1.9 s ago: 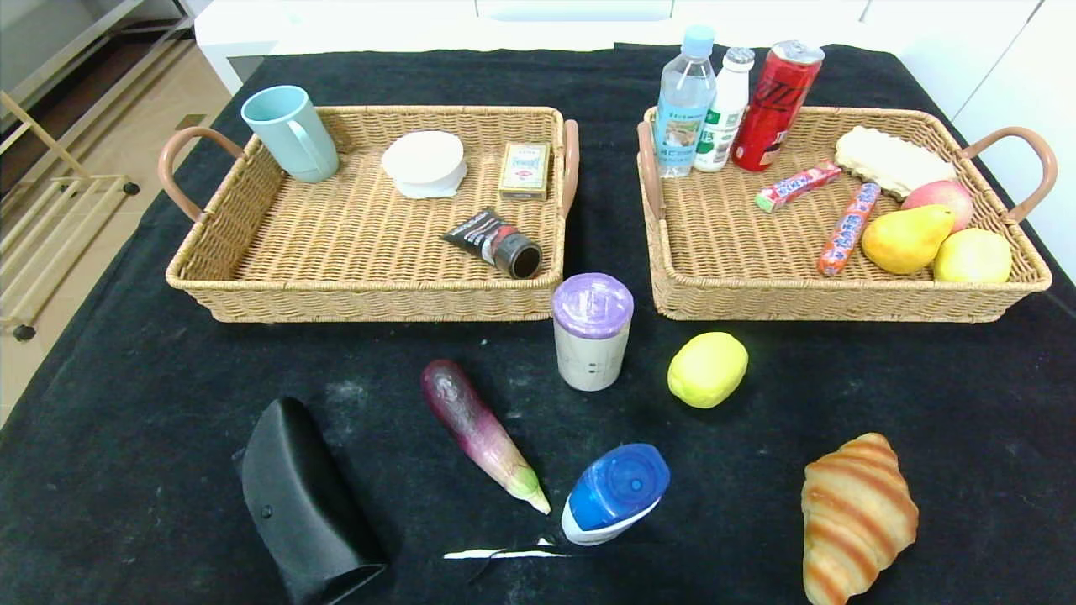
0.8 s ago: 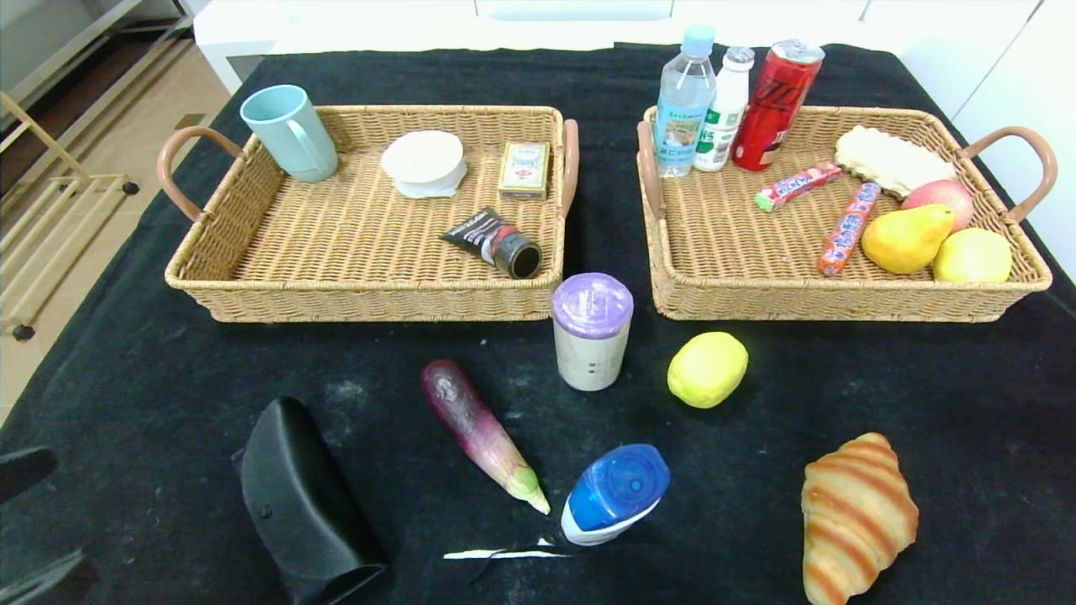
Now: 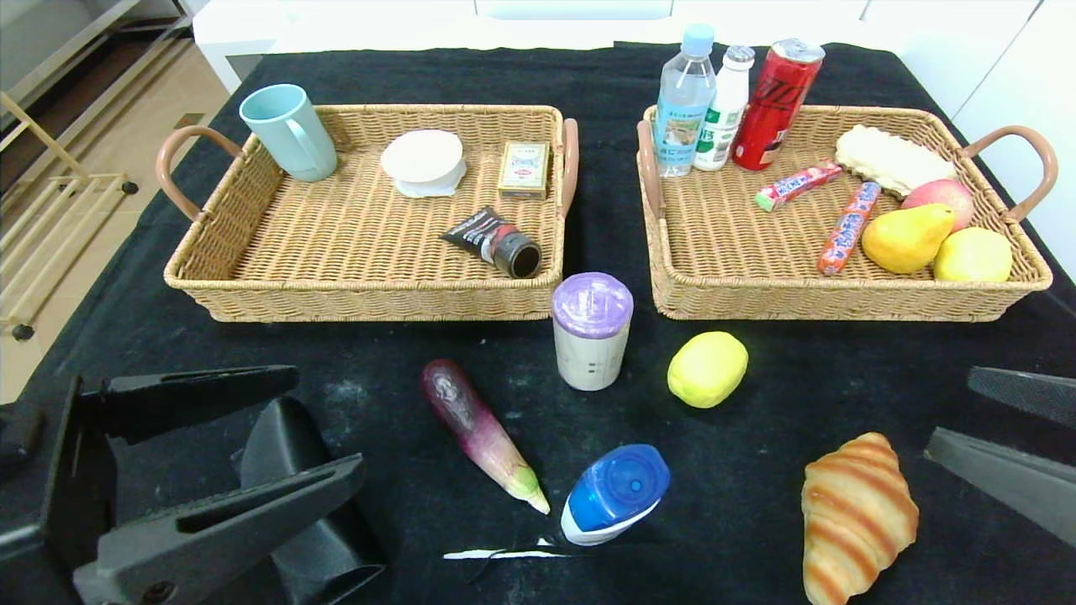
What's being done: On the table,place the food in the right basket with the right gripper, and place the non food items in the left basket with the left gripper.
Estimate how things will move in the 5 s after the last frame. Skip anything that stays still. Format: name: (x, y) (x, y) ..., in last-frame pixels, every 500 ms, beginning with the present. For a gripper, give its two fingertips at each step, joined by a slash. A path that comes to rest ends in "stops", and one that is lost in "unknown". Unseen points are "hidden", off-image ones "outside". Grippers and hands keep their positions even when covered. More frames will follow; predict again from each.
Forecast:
robot's right gripper: (945, 457)/(973, 390) (932, 450)/(965, 387) (935, 429)/(1024, 411) (924, 442)/(1042, 465) (867, 461)/(981, 510) (842, 480)/(956, 529) (831, 491)/(946, 538) (818, 494)/(930, 540) (810, 495)/(921, 540) (806, 499)/(916, 544) (829, 512)/(890, 537)

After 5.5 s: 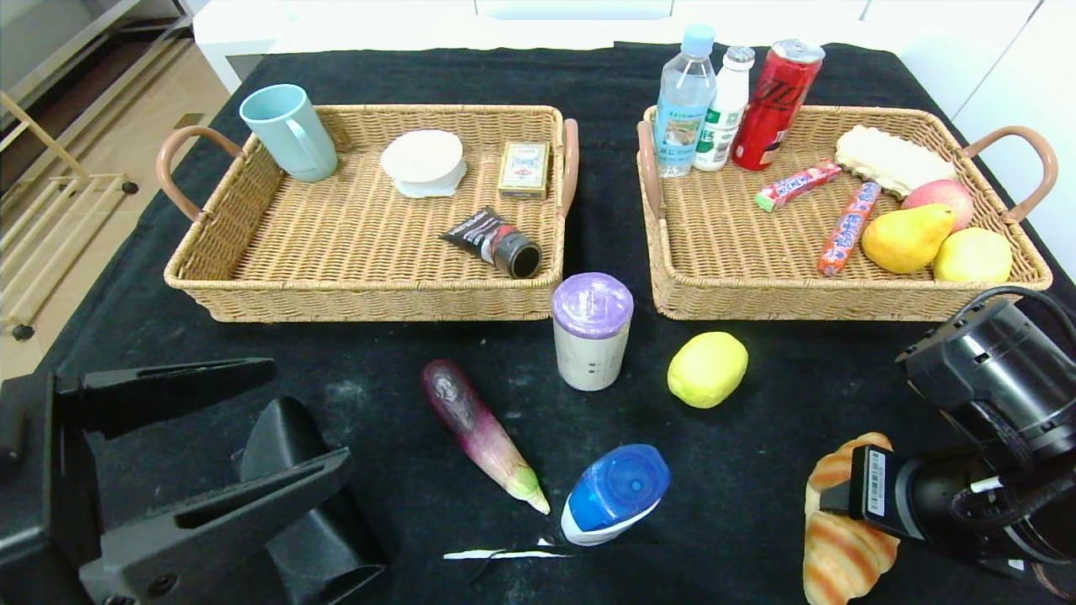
croissant: (851, 519) (851, 519) (856, 517) (880, 464) (883, 325) (855, 207) (821, 160) (810, 164) (811, 170) (765, 180) (717, 188)
robot's left gripper: (288, 370)/(361, 467) (287, 371)/(360, 468) (287, 371)/(360, 468) (286, 371)/(359, 469) (279, 367)/(353, 466) (271, 363)/(345, 464) (265, 360)/(338, 463) (261, 358)/(334, 463) (258, 357)/(330, 463) (253, 353)/(324, 459) (244, 349)/(315, 460)
robot's right gripper: (828, 520)/(878, 540) (829, 523)/(880, 544) (835, 523)/(886, 542) (862, 471)/(913, 489) (875, 337)/(923, 357) (845, 200)/(889, 224) (810, 150)/(846, 173) (800, 147)/(844, 176) (792, 142)/(856, 182) (790, 134)/(863, 178) (773, 208)/(859, 238)

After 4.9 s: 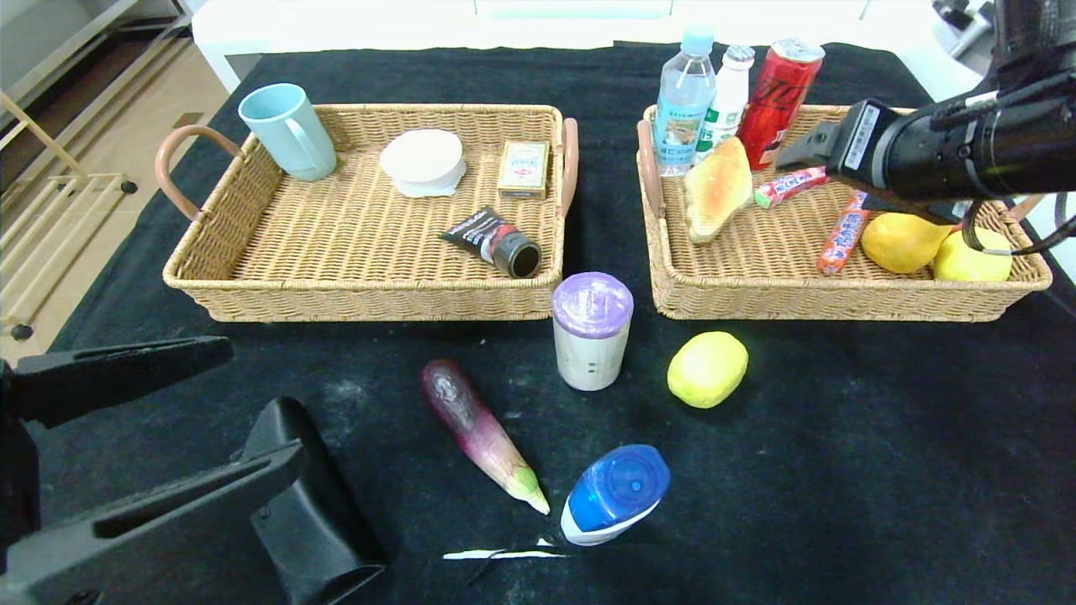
yellow lemon: (708, 370) (708, 370) (708, 370) (708, 370) (707, 370) (705, 371) (704, 371) (725, 358) (758, 334) (812, 244) (815, 207)
robot's right gripper: (783, 165)/(864, 205) (730, 291)/(826, 304) (678, 330)/(777, 341) (664, 347)/(759, 357) (665, 346)/(757, 358) (666, 356)/(740, 365) (670, 360)/(733, 367) (674, 354)/(738, 360) (715, 321)/(785, 330) (777, 218)/(847, 234) (787, 188)/(851, 206)

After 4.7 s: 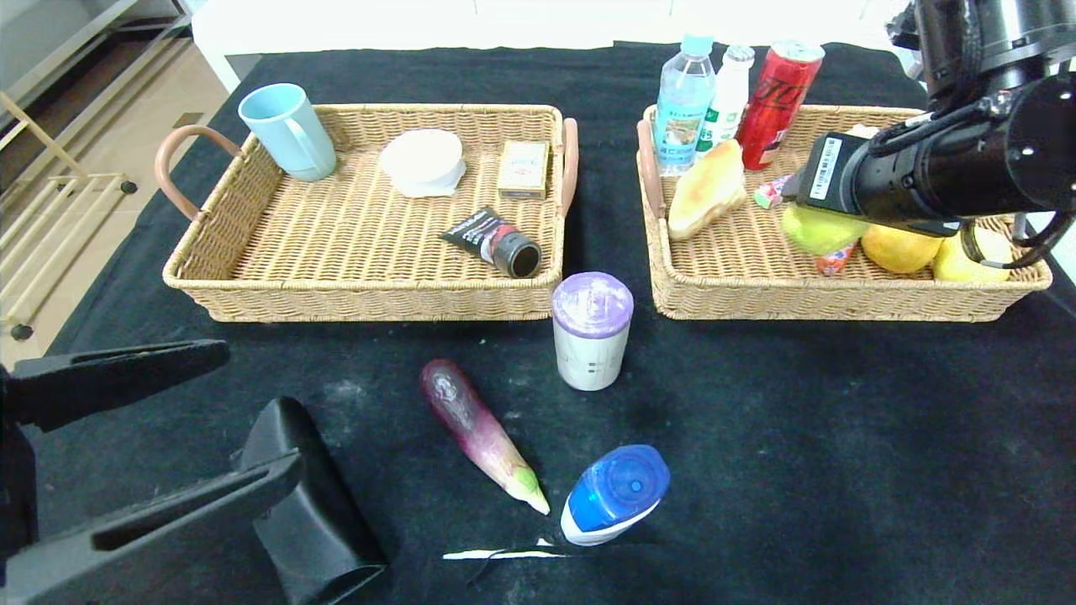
yellow lemon: (826, 217) (810, 203) (796, 211) (784, 220) stops
robot's left gripper: (244, 353)/(315, 468) (243, 353)/(315, 469) (242, 353)/(314, 469) (245, 354)/(316, 470) (229, 344)/(302, 454) (215, 340)/(295, 452) (228, 357)/(308, 469) (211, 338)/(302, 438) (182, 366)/(285, 424) (162, 456)/(284, 437) (196, 521)/(323, 458)
robot's right gripper: (789, 201)/(857, 218) (780, 184)/(842, 202) (771, 184)/(841, 204) (767, 180)/(849, 204) (740, 204)/(828, 224) (798, 316)/(856, 290) (928, 488)/(925, 377) (902, 480)/(915, 376) (940, 463)/(949, 362) (1006, 462)/(998, 350) (1043, 470)/(1023, 348)

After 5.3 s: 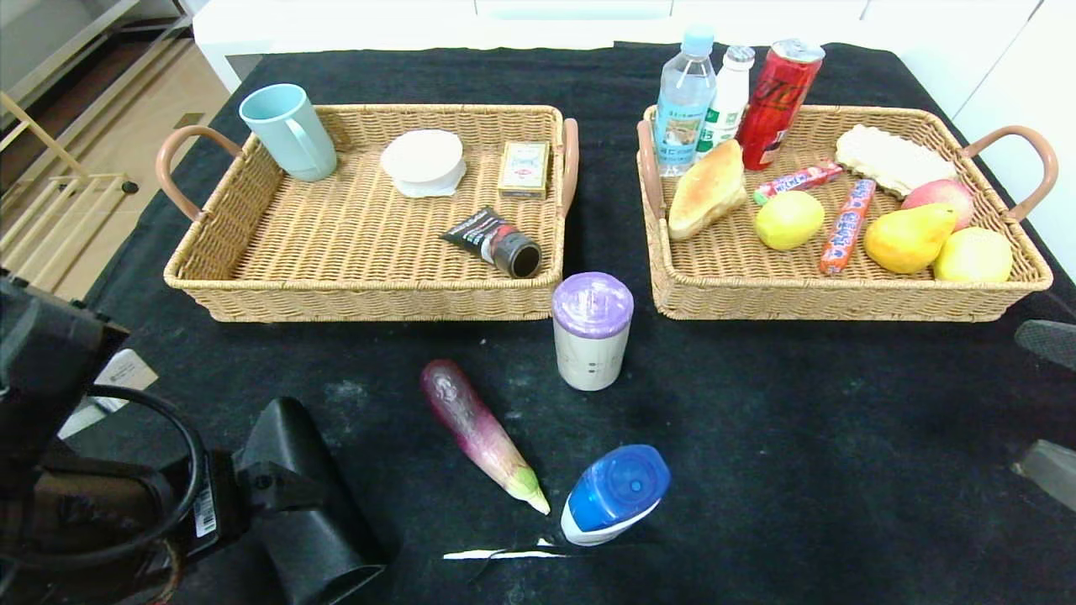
black glasses case: (306, 506) (306, 506) (306, 506) (306, 506) (304, 506) (300, 507) (287, 504) (261, 494) (241, 427) (260, 283) (313, 175)
robot's left gripper: (202, 559)/(324, 494) (234, 554)/(341, 488) (235, 573)/(343, 508) (254, 558)/(356, 495) (257, 569)/(359, 507) (279, 558)/(338, 522) (281, 563)/(331, 533) (266, 556)/(318, 527) (217, 501)/(269, 484) (258, 348)/(306, 336) (315, 233)/(359, 220)
robot's right gripper: (1041, 470)/(1024, 349) (1041, 476)/(1023, 353) (996, 480)/(992, 365) (969, 489)/(971, 376) (954, 497)/(959, 384) (952, 498)/(957, 385) (941, 496)/(950, 386) stops

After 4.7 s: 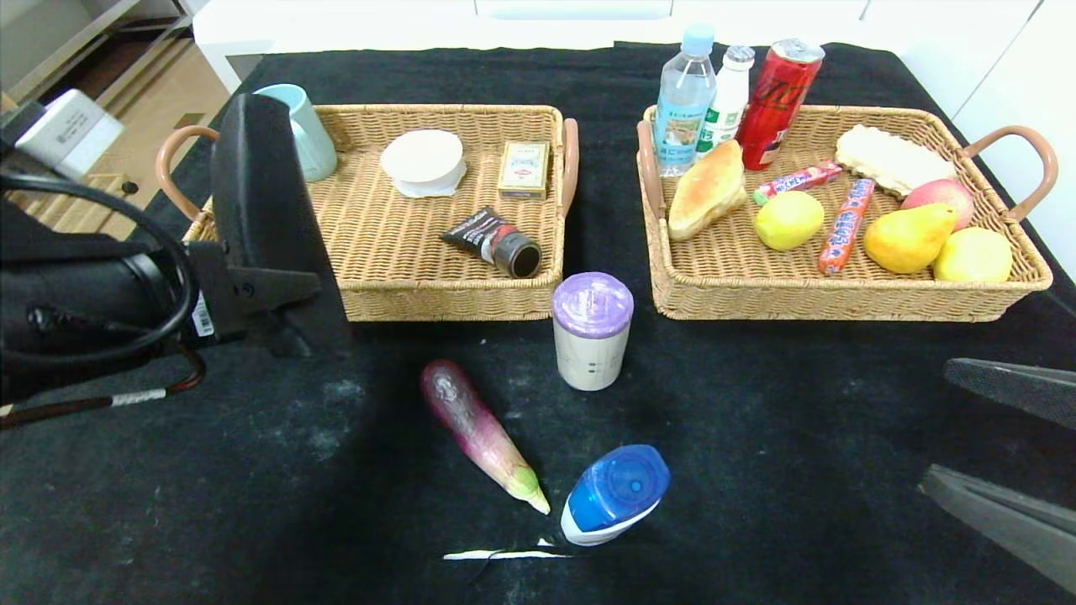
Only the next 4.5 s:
black glasses case: (274, 229) (332, 148) (360, 141) (383, 153) (427, 210) stops
robot's left gripper: (271, 305)/(319, 293) (329, 208)/(372, 195) (354, 191)/(392, 178) (370, 186)/(407, 174) (363, 194)/(420, 176) (360, 197)/(431, 174) (373, 268)/(457, 267) (390, 431)/(457, 528) (462, 467)/(525, 602) (512, 452)/(585, 577)
robot's right gripper: (940, 490)/(951, 383) (937, 493)/(948, 386) (928, 495)/(941, 389) (927, 495)/(941, 389) (927, 495)/(941, 389) (927, 494)/(941, 389) (927, 495)/(940, 390) (907, 500)/(925, 397) stops

